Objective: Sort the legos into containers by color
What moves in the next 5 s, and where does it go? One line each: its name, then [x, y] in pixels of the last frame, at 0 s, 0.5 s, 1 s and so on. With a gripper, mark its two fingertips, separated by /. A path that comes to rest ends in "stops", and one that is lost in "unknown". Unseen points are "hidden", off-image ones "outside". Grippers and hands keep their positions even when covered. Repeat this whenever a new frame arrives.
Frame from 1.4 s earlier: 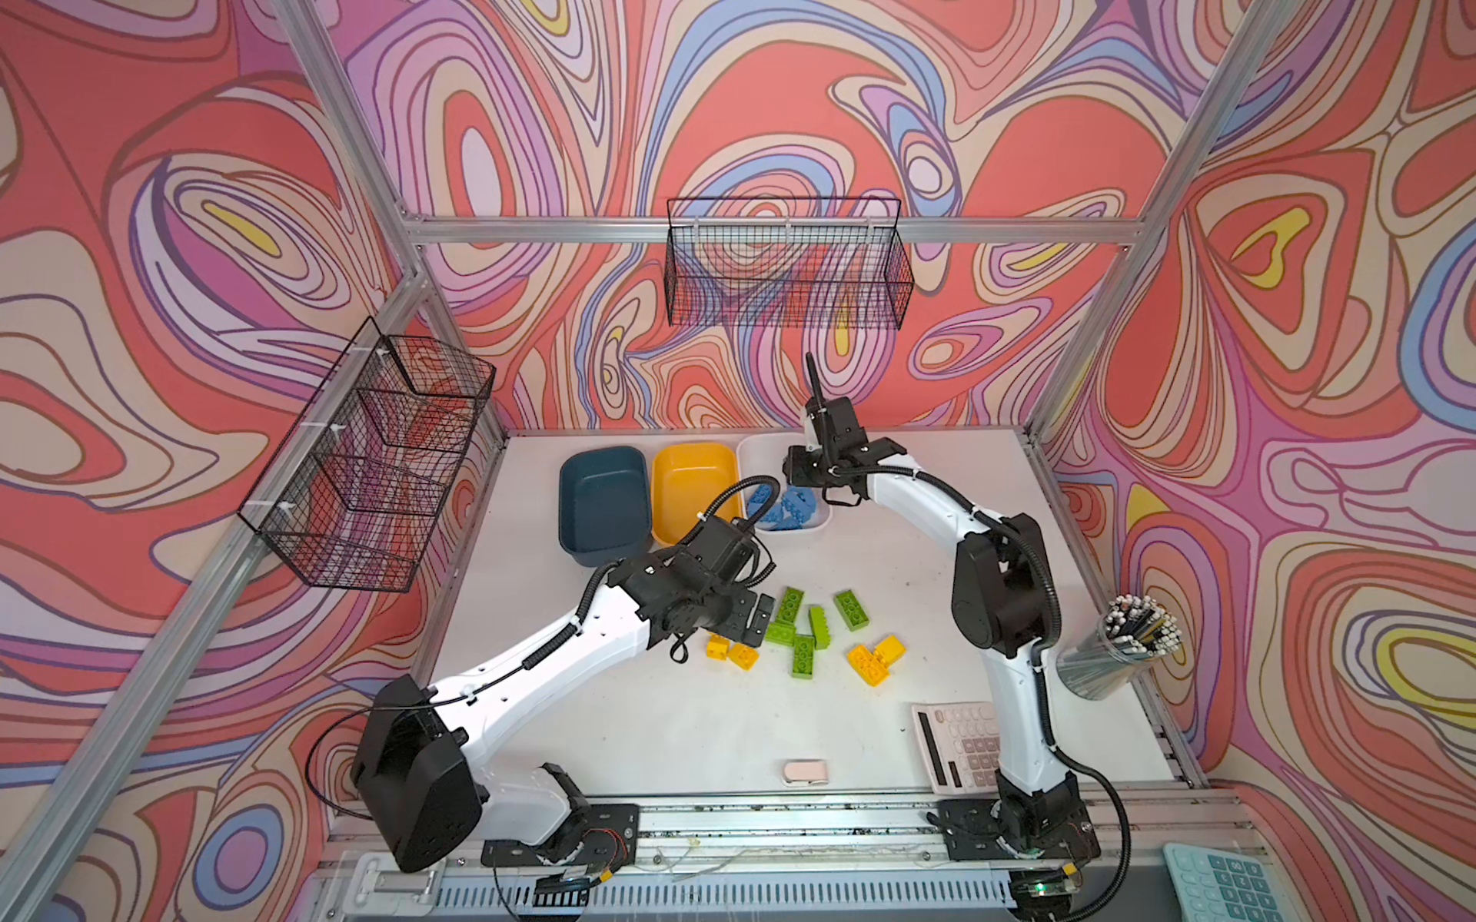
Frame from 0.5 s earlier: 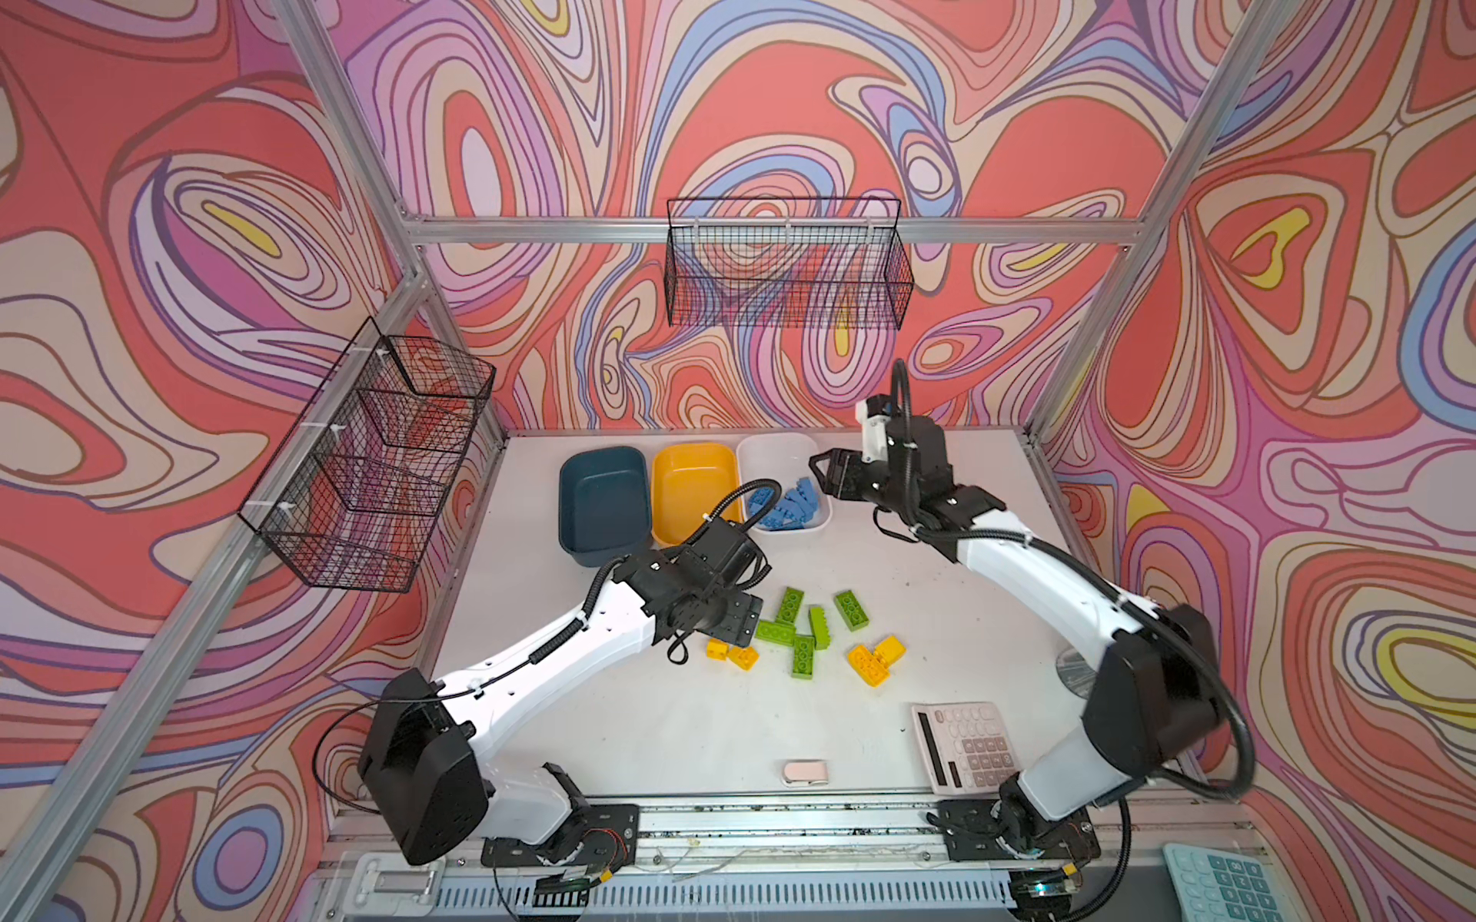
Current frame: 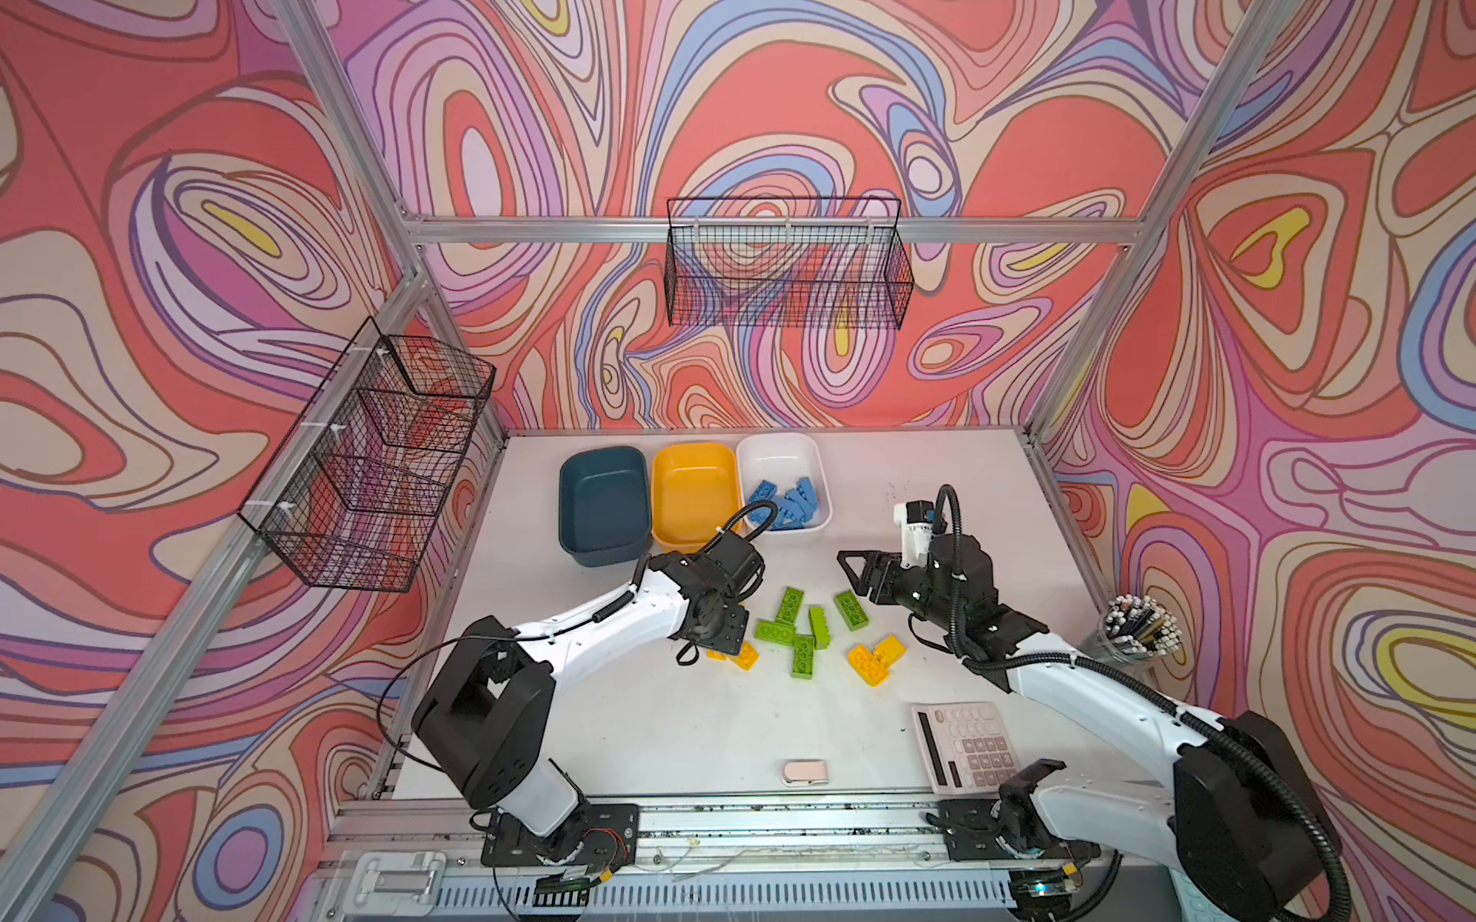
small yellow lego brick: [717, 648] hidden hidden hidden hidden hidden [678, 493] stops
robot's left gripper: [692, 627]/[731, 638] [693, 638]/[725, 644] [703, 647]/[726, 651] [706, 647]/[724, 650] [703, 552]/[722, 553] [682, 491]/[700, 489] [675, 482]/[707, 478] [645, 459]/[693, 452] [593, 520]/[655, 508] [592, 545]/[653, 534] [594, 546]/[655, 535]
robot's right gripper: [839, 555]/[866, 558] [840, 561]/[867, 563] [840, 564]/[868, 565] [841, 563]/[868, 565] [839, 565]/[867, 567] [834, 572]/[861, 574] [834, 574]/[861, 576] [796, 568]/[825, 565] [734, 631]/[759, 617] [729, 658]/[756, 642] [727, 661]/[744, 650]

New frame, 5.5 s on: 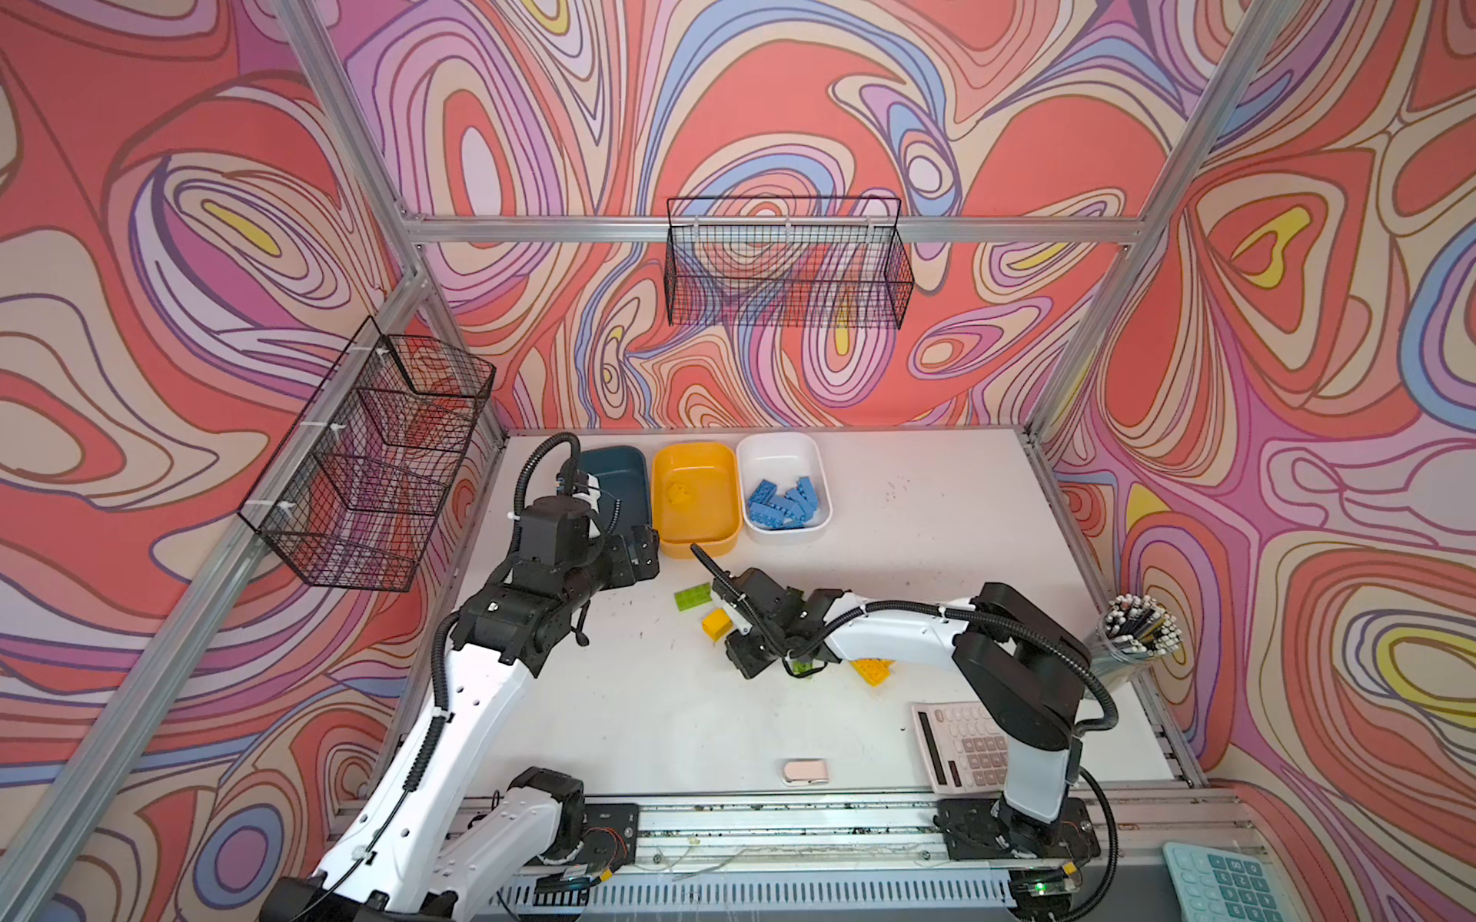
robot's left gripper: [593, 547]/[654, 536] [588, 545]/[650, 534] [569, 538]/[632, 526] [575, 541]/[637, 528] [586, 542]/[646, 529] [632, 554]/[689, 548] [663, 599]/[717, 597] [670, 652]/[720, 652] [686, 638]/[731, 639] [687, 621]/[723, 626] [694, 611]/[721, 617]
robot's right gripper: [731, 655]/[742, 647] [708, 608]/[719, 600] [693, 505]/[704, 501] [692, 485]/[703, 482] [688, 488]/[712, 481] [751, 498]/[779, 490] [820, 582]/[851, 572] stops

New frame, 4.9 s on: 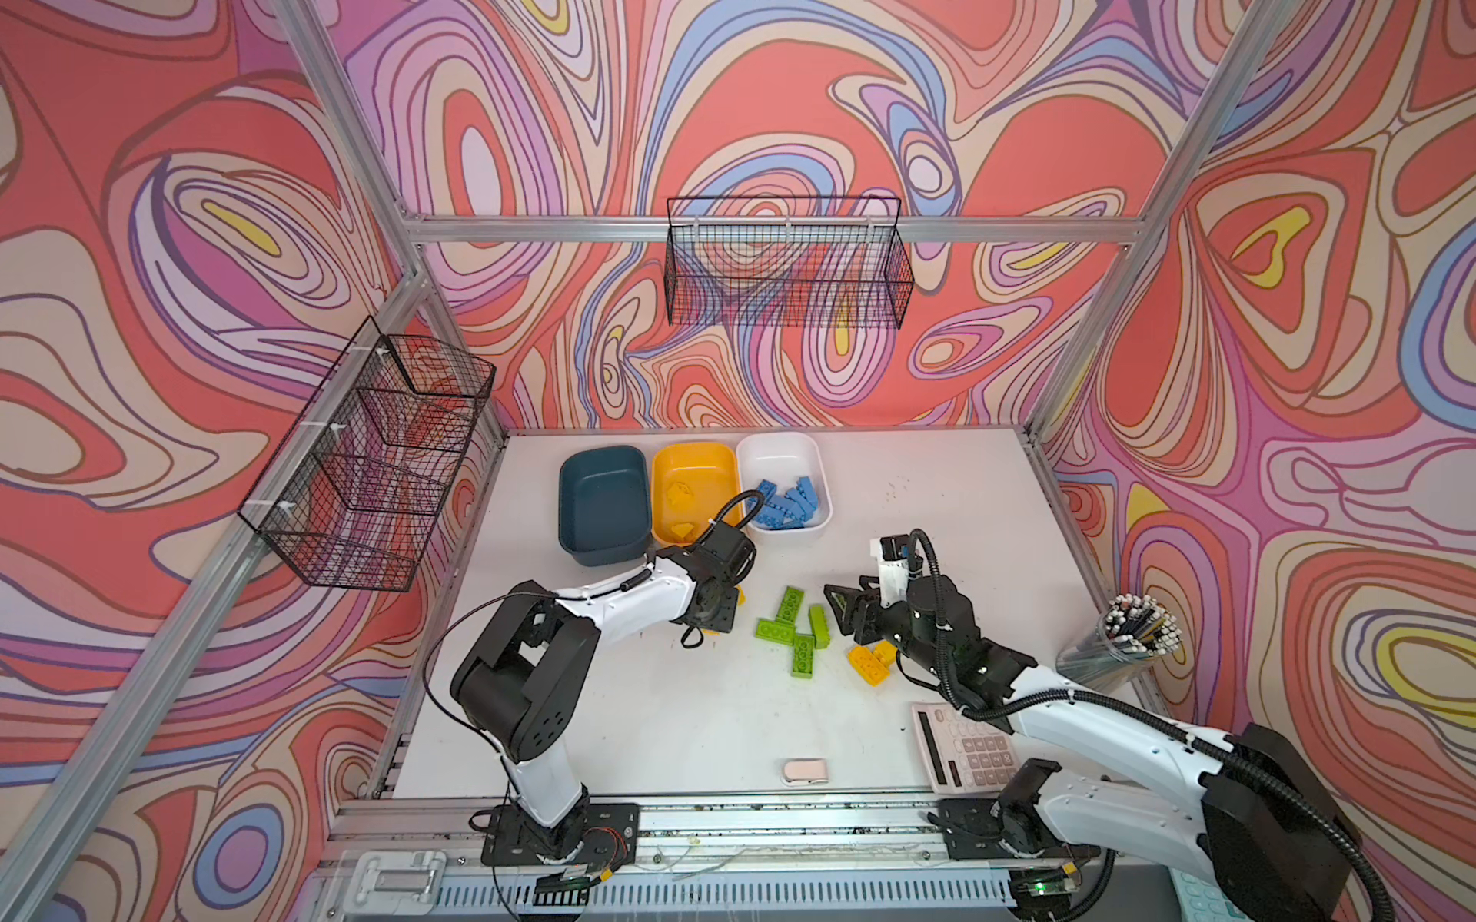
small yellow lego brick: [717, 622] hidden hidden hidden hidden hidden [708, 491] stops
robot's left gripper: [693, 611]/[722, 616] [700, 614]/[723, 618] [703, 620]/[721, 624] [712, 572]/[729, 576] [692, 501]/[710, 502] [680, 488]/[710, 489] [666, 484]/[709, 483] [645, 533]/[692, 533] [648, 537]/[694, 538] stops
robot's right gripper: [826, 589]/[858, 581] [825, 590]/[857, 582] [825, 589]/[857, 582] [825, 590]/[857, 582] [825, 590]/[857, 583] [824, 594]/[855, 587] [830, 593]/[864, 589] [851, 624]/[890, 624] [861, 648]/[901, 654] [847, 643]/[886, 650] [851, 622]/[883, 626]

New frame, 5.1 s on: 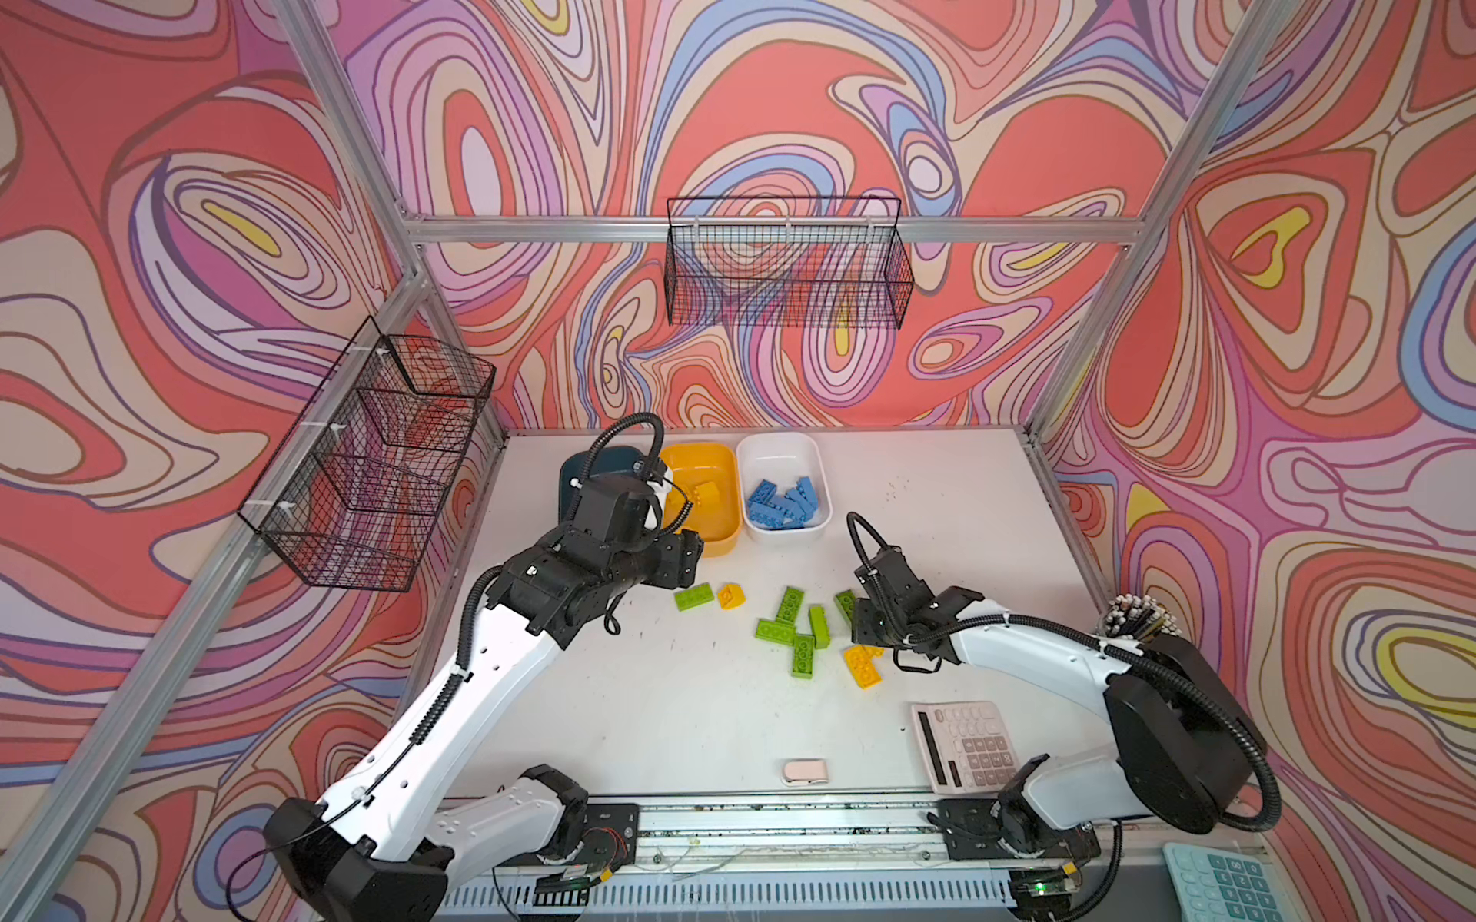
robot's left gripper: [651, 536]/[700, 545] [651, 536]/[700, 545] [651, 537]/[700, 546] [652, 537]/[701, 546] [656, 538]/[704, 547] [660, 540]/[708, 550] [662, 543]/[710, 552] [676, 564]/[719, 579] [696, 576]/[731, 593] [707, 588]/[738, 609] [710, 573]/[737, 592]
robot's right gripper: [855, 622]/[884, 625] [863, 633]/[880, 633] [853, 616]/[868, 615] [756, 516]/[769, 515] [693, 489]/[705, 487] [683, 486]/[707, 483] [747, 486]/[773, 485] [814, 527]/[841, 528] [842, 583]/[871, 583] stops

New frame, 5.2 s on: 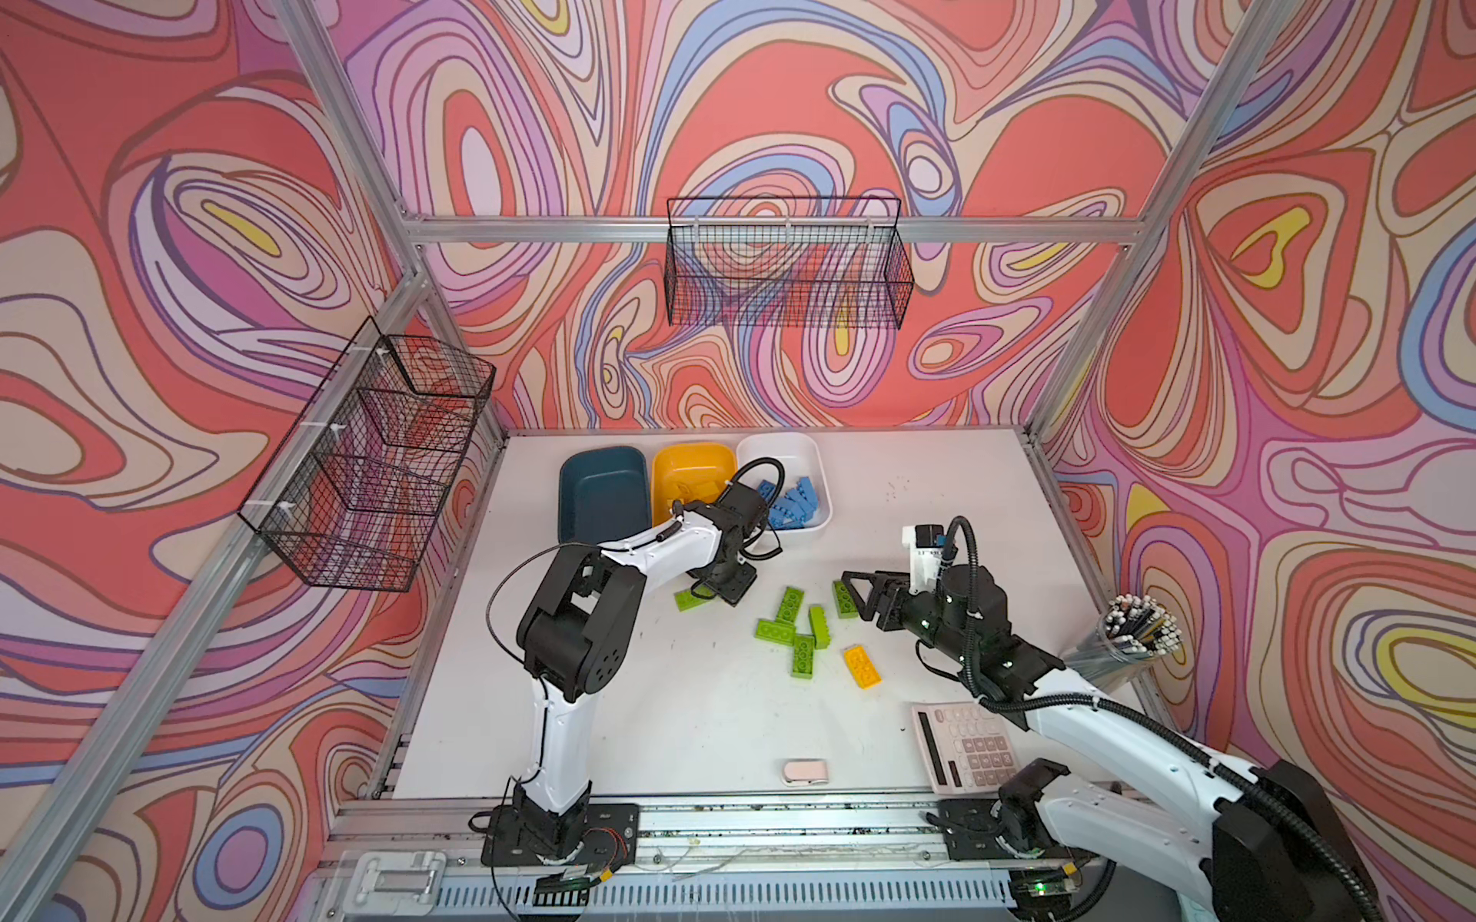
robot's left gripper: [712, 576]/[737, 595] [722, 582]/[734, 590] [726, 556]/[740, 563] [696, 494]/[712, 496] [686, 495]/[711, 497] [678, 492]/[717, 495] [647, 540]/[687, 545] [654, 545]/[692, 550] [654, 544]/[692, 550] [646, 541]/[685, 547] [620, 531]/[664, 538]
robot's right gripper: [844, 575]/[873, 575] [845, 574]/[873, 574] [845, 575]/[873, 575] [844, 576]/[872, 576] [843, 577]/[872, 578] [838, 591]/[868, 593] [838, 642]/[870, 640] [844, 670]/[872, 665] [844, 669]/[858, 666] [799, 588]/[813, 585] [706, 493]/[720, 489]

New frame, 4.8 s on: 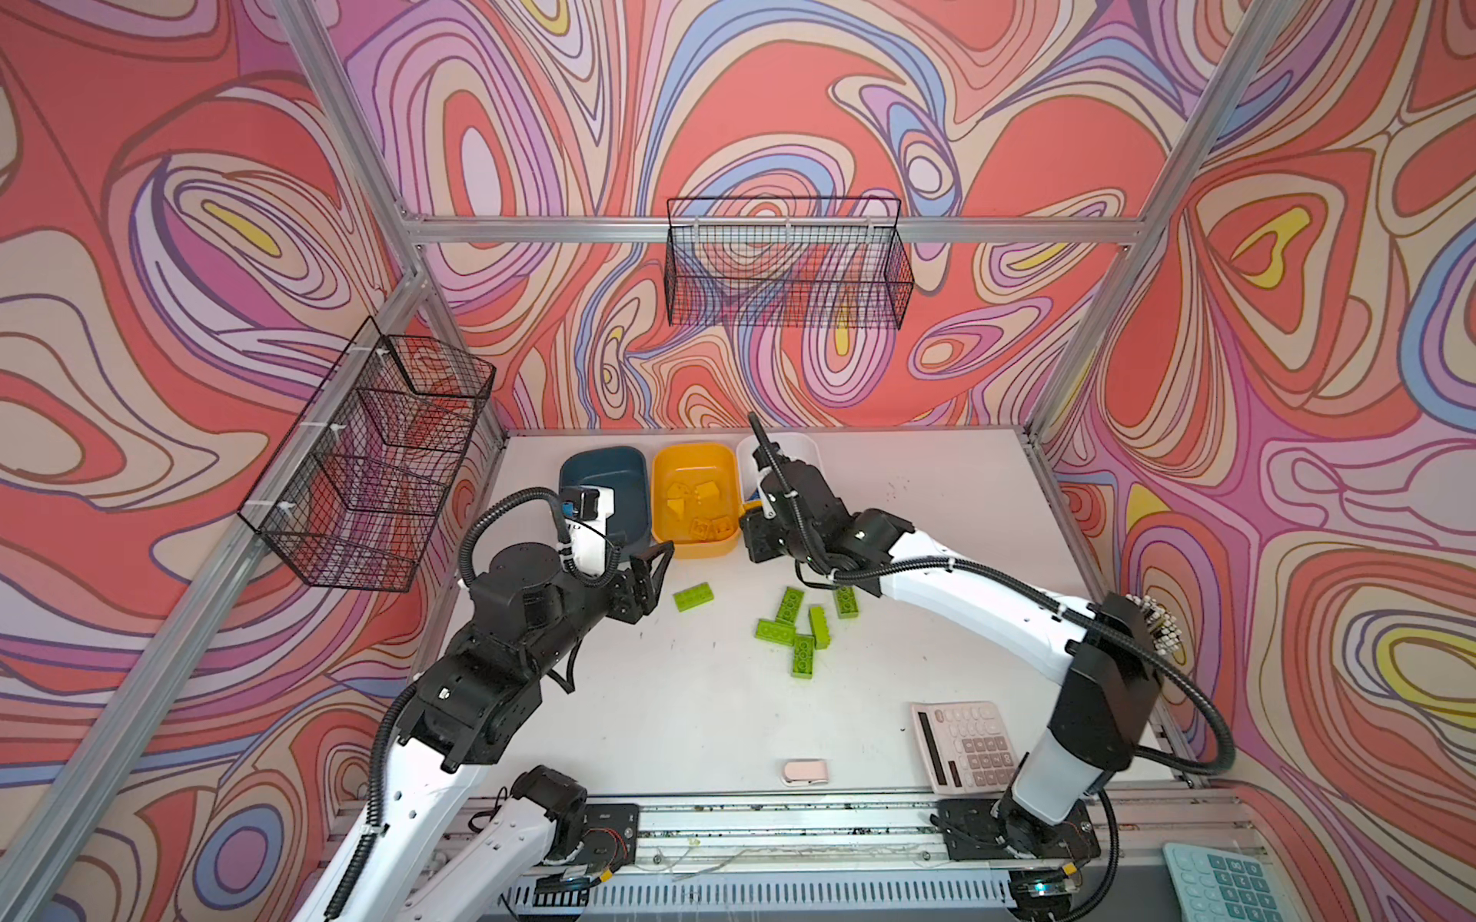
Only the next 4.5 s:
robot's left gripper: [629, 536]/[671, 545] [616, 534]/[662, 538] [619, 534]/[666, 538] [635, 538]/[682, 542] [645, 560]/[689, 567] [659, 592]/[698, 605] [666, 594]/[701, 610] [676, 586]/[706, 601] [692, 592]/[706, 598] [691, 592]/[705, 595]
robot's right gripper: [743, 522]/[758, 518] [686, 497]/[699, 493] [685, 480]/[707, 475] [699, 477]/[730, 471] [791, 501]/[824, 499] [839, 552]/[873, 550] [832, 565]/[862, 563] stops

